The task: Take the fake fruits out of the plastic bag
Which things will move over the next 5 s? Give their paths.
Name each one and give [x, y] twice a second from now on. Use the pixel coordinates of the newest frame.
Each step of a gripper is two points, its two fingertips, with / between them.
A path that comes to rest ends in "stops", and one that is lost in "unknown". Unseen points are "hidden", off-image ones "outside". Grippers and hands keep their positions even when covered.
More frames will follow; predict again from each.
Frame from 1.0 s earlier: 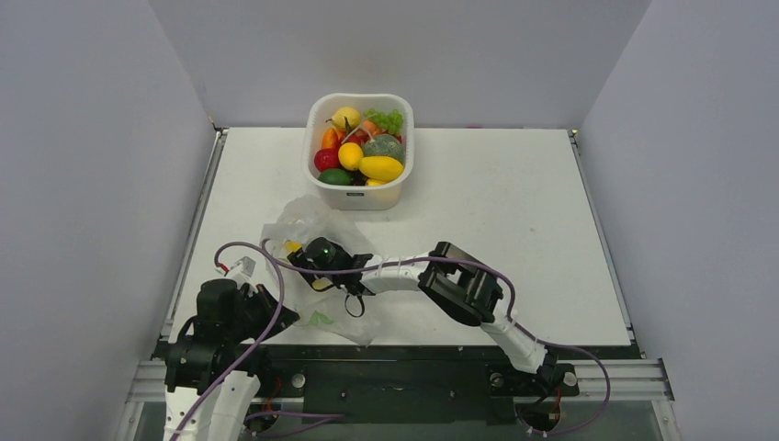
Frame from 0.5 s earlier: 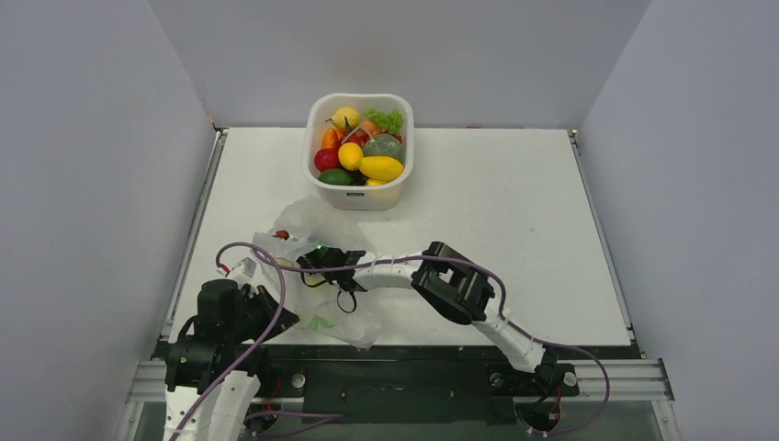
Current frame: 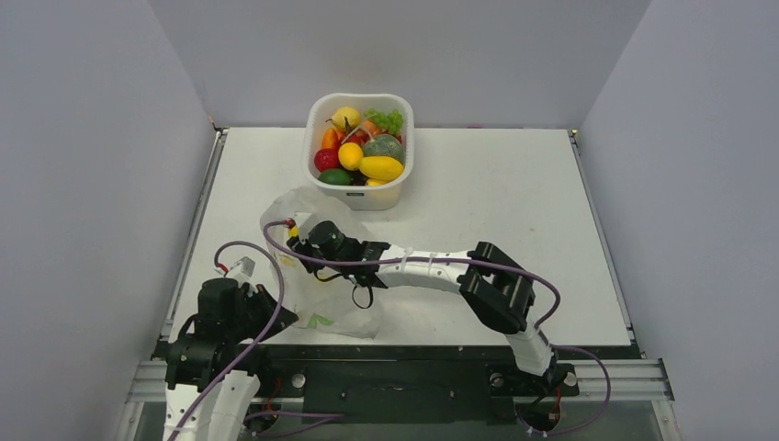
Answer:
yellow fake banana: [298, 247] [301, 264] [309, 255] [359, 214] [388, 162] [377, 116] [359, 107] [362, 124] stops
translucent plastic bag: [320, 264] [323, 272] [318, 269] [289, 246] [257, 232] [239, 233] [227, 257] [222, 261] stops
robot's left gripper: [294, 316]/[296, 315] [289, 298]/[290, 297] [282, 287]/[284, 286] [226, 241]/[229, 240] [202, 242]/[204, 241] [184, 260]/[216, 245] [177, 252]/[212, 235] [215, 245]/[243, 236] [233, 242]/[259, 236] [226, 242]/[254, 238] [221, 244]/[249, 241]
robot's right gripper: [298, 254]/[308, 243] [308, 284]/[315, 274] [317, 277]/[323, 265] [358, 244]/[366, 232] [387, 188]/[399, 184] [368, 130]/[380, 129] [353, 121]/[364, 121] [355, 128]/[382, 124] [389, 132]/[422, 132] [438, 194]/[474, 192] [516, 204]/[554, 208]

